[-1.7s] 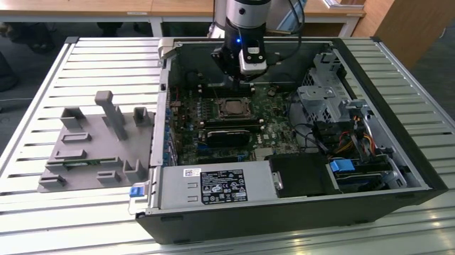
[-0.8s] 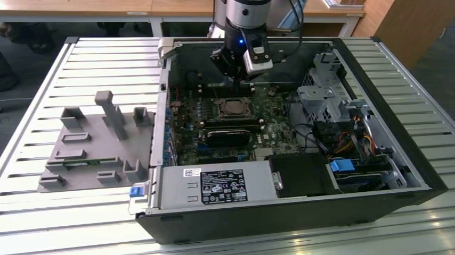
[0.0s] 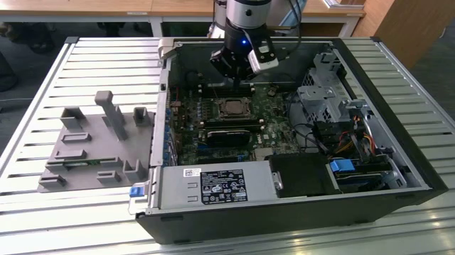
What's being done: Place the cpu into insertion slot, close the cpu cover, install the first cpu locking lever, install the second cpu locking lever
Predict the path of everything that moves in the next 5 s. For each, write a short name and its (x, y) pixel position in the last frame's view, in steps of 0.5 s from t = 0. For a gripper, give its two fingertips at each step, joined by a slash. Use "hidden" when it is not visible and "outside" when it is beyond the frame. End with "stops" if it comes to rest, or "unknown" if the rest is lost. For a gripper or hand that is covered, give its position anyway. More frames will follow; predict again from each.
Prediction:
gripper: (236, 90)/(236, 90) (236, 91)/(235, 91) (233, 91)/(233, 91) (228, 91)/(228, 91) (225, 91)/(224, 91) (222, 92)/(222, 92) (219, 92)/(218, 92) (216, 92)/(216, 92) (213, 92)/(213, 92) (211, 91)/(211, 91) (209, 89)/(209, 89)

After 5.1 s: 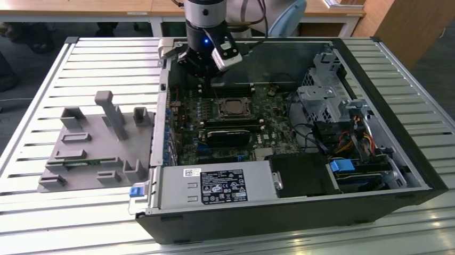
thin metal CPU locking lever: (216, 94) (216, 94) (216, 94) (216, 94) (218, 94) (223, 94) (227, 94) stops
gripper: (208, 89)/(208, 89) (207, 88)/(207, 88) (207, 87)/(207, 87) (209, 87)/(208, 87) (213, 86)/(213, 86) (220, 86)/(219, 86) (227, 86)/(227, 86) stops

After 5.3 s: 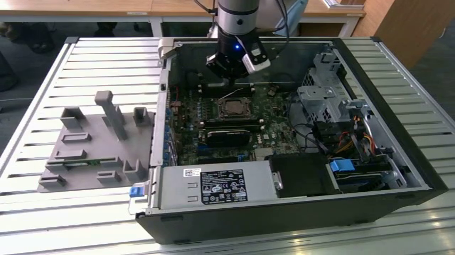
gripper: (231, 88)/(231, 88) (232, 89)/(232, 89) (234, 90)/(233, 90) (234, 90)/(234, 90) (235, 91)/(235, 91) (236, 91)/(236, 91) (238, 92)/(238, 92) (239, 93)/(239, 93) stops

